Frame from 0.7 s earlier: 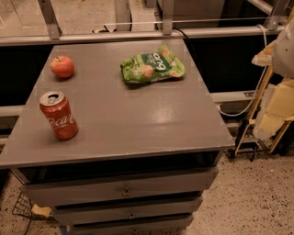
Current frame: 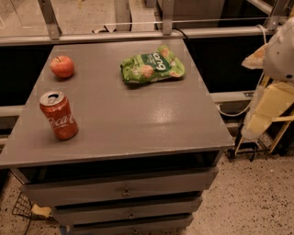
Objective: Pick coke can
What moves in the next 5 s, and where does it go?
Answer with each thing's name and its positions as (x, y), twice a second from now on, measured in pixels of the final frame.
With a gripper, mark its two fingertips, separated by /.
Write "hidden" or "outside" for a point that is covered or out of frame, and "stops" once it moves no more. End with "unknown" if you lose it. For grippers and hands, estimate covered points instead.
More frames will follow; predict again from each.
robot gripper: (246, 137)/(243, 64) (202, 132)/(198, 66) (174, 129)/(169, 65) (153, 125)/(148, 63) (130, 122)/(124, 61) (110, 126)/(103, 67) (95, 128)/(87, 69) (82, 128)/(74, 71) (69, 129)/(61, 72) (62, 125)/(53, 76) (52, 112)/(49, 87)

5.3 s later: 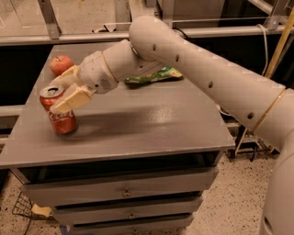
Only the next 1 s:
red coke can: (58, 110) (64, 101) (71, 83)
robot gripper: (51, 110)/(49, 85) (57, 102)/(54, 77) (66, 84)/(63, 57)

